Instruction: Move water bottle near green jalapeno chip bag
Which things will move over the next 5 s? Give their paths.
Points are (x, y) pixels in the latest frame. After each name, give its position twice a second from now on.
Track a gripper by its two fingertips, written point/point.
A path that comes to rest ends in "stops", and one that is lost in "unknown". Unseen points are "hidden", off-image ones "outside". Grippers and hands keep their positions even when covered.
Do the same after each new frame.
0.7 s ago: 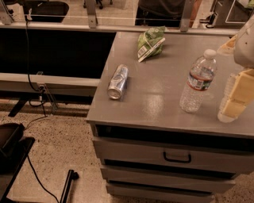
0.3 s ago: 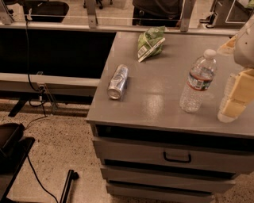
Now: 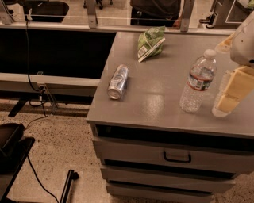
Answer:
clear plastic water bottle: (198, 82) (198, 82) (198, 82) (198, 82) (195, 85) (192, 84) (191, 83) (188, 77) (186, 65) (186, 52) (190, 49)
robot gripper with yellow fingers: (217, 113)/(216, 49) (211, 109)/(213, 49) (207, 105)/(211, 49) (202, 102)/(208, 52) (198, 93)/(200, 68) (197, 88)/(198, 75) (197, 85)/(197, 76) (195, 79)/(195, 70) (192, 67)/(192, 58) (192, 53)/(193, 45) (196, 50)/(196, 42)

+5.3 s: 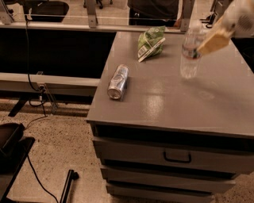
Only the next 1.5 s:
clear plastic water bottle: (192, 50) (170, 74) (147, 88) (137, 92)
robot gripper with yellow fingers: (198, 52)/(198, 44) (199, 61)/(198, 56) (202, 53)/(201, 49) (203, 51)/(201, 47)

